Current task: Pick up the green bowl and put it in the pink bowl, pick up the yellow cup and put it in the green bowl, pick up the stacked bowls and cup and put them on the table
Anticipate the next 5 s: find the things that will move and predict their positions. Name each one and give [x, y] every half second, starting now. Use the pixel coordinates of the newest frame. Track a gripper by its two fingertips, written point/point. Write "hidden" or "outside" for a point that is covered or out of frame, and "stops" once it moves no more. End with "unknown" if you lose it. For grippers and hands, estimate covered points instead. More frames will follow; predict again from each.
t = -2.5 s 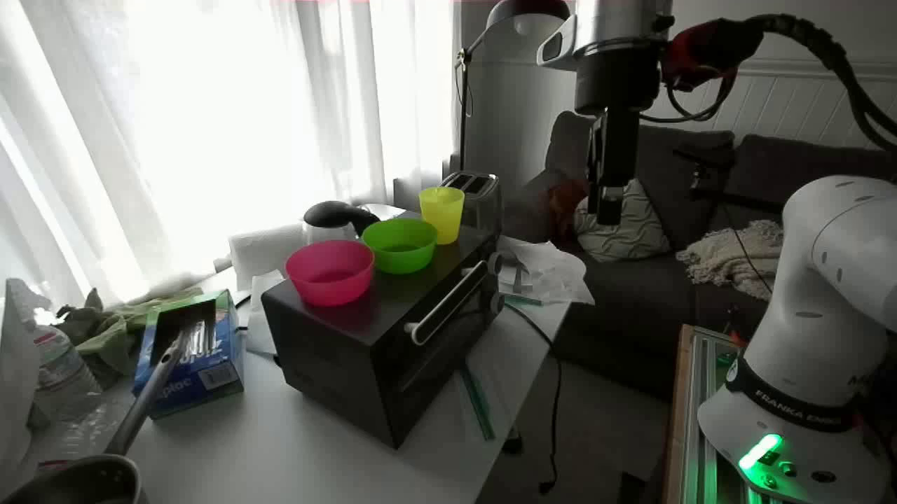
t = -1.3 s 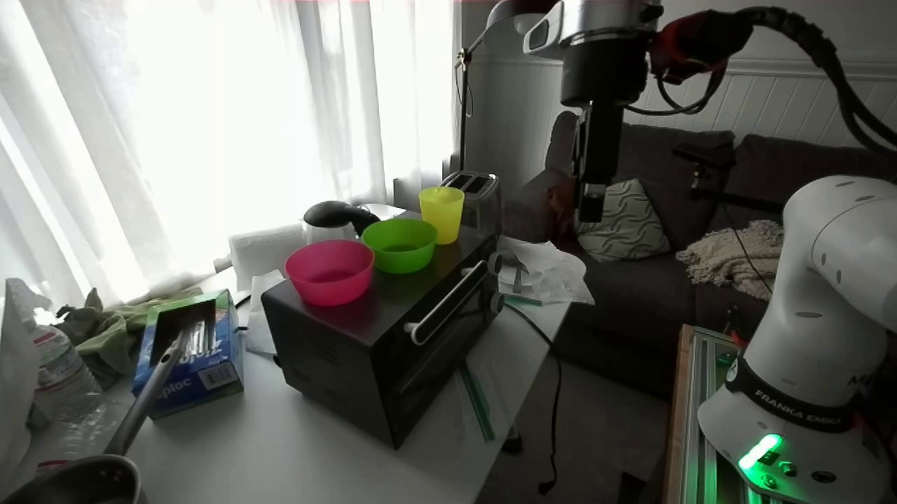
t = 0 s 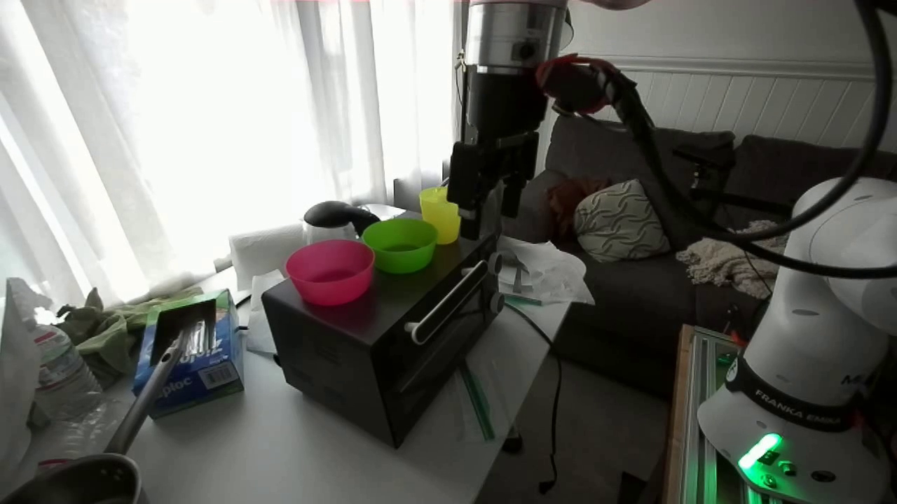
green bowl: [399, 245] [399, 245] [399, 245] [399, 245] [400, 245] [399, 244] [377, 228] [354, 202] [325, 226] [309, 239] [312, 246]
pink bowl: [331, 272] [331, 272] [331, 272] [331, 272] [331, 272] [329, 273] [304, 288] [304, 288] [304, 288] [304, 288] [311, 285]
gripper: [509, 217]/[472, 237] [469, 219]/[415, 223] [468, 223]/[412, 220] [464, 234]/[409, 226] [453, 254]/[408, 247] [436, 253]/[420, 250] [416, 233]/[414, 232] [393, 208]/[392, 208] [369, 234]/[367, 234] [359, 240]/[357, 239] [346, 243]/[344, 243]

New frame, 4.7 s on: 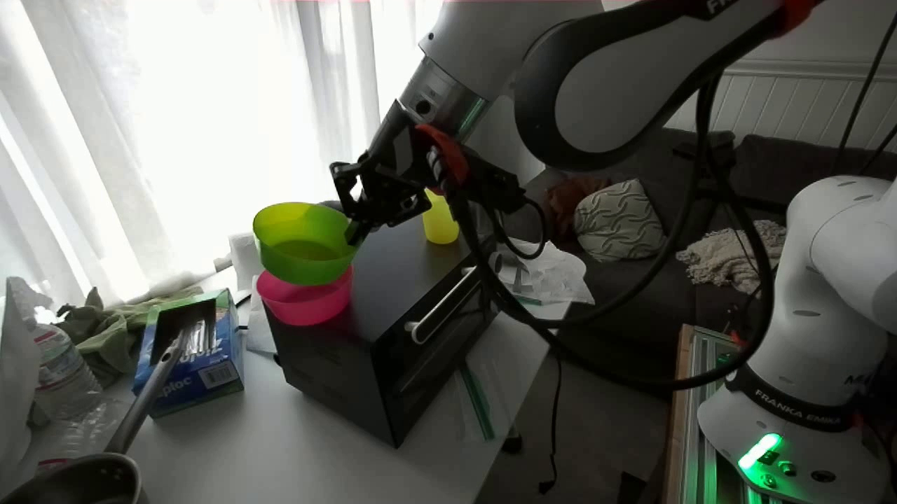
green bowl: [306, 242] [315, 249] [325, 255] [332, 258] [337, 259] stops
pink bowl: [304, 288] [314, 284] [324, 279] [332, 276] [338, 274] stops
yellow cup: [442, 214] [442, 214] [442, 214] [442, 214] [442, 214] [442, 214] [442, 214] [428, 217] [402, 205] [375, 185] [364, 214]
gripper: [354, 242]/[352, 242] [349, 245]/[347, 245] [365, 255]/[363, 255] [383, 235]/[369, 235] [429, 185]/[387, 181] [484, 169]/[433, 168] [487, 199]/[445, 202] [462, 219]/[446, 219] [425, 209]/[422, 209] [399, 182]/[397, 182] [396, 219]/[393, 219]

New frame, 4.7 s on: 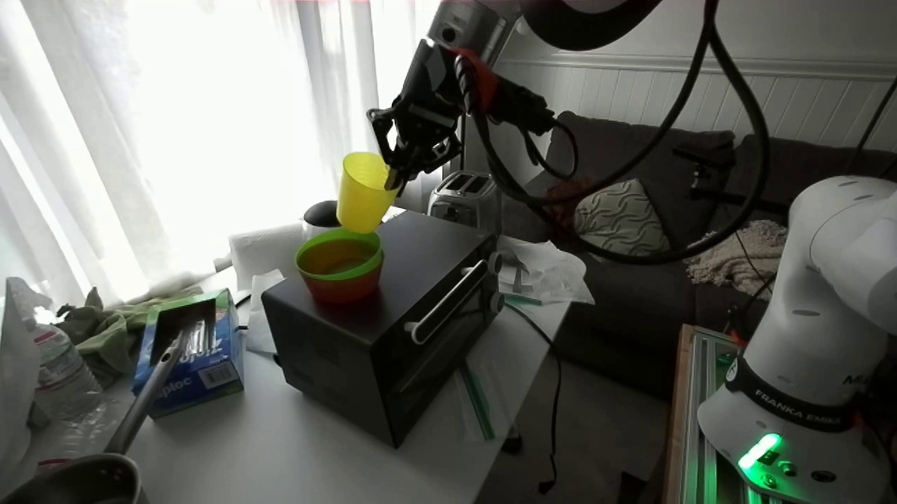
green bowl: [339, 259] [341, 263] [342, 265] [342, 265] [341, 265] [324, 279] [274, 319] [224, 359] [200, 379] [160, 479] hidden
pink bowl: [342, 273] [342, 273] [342, 273] [342, 273] [341, 274] [324, 289] [275, 330] [226, 370] [200, 390] hidden hidden
yellow cup: [367, 192] [360, 232] [343, 249] [346, 250] [351, 251] [340, 261] [300, 292] [260, 323] [240, 337] [196, 450] [206, 495]
gripper: [394, 194]/[392, 193] [389, 228]/[386, 228] [381, 236]/[365, 236] [399, 250]/[352, 253] [401, 269]/[355, 273] [380, 275]/[365, 276] [339, 283]/[332, 283] [299, 336]/[290, 337] [291, 340]/[283, 342] [240, 463]/[230, 468] outside

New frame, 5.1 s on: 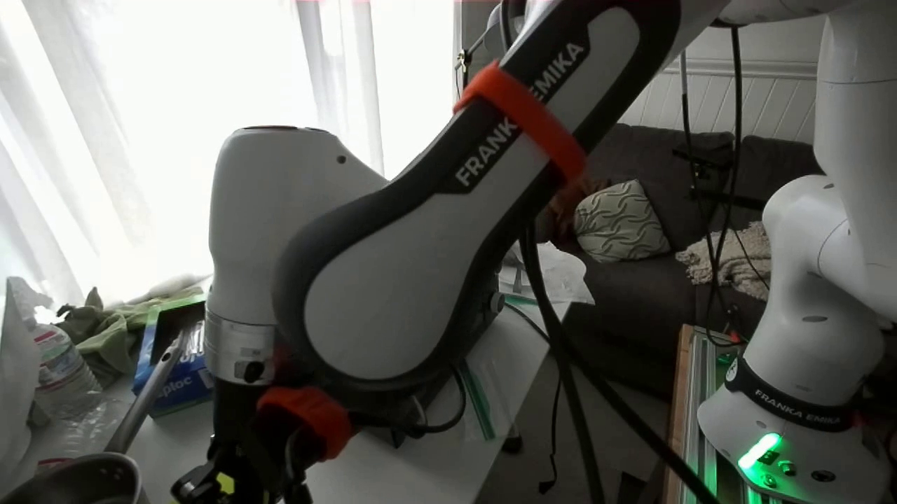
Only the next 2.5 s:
gripper: outside outside outside outside outside [286, 446]/outside

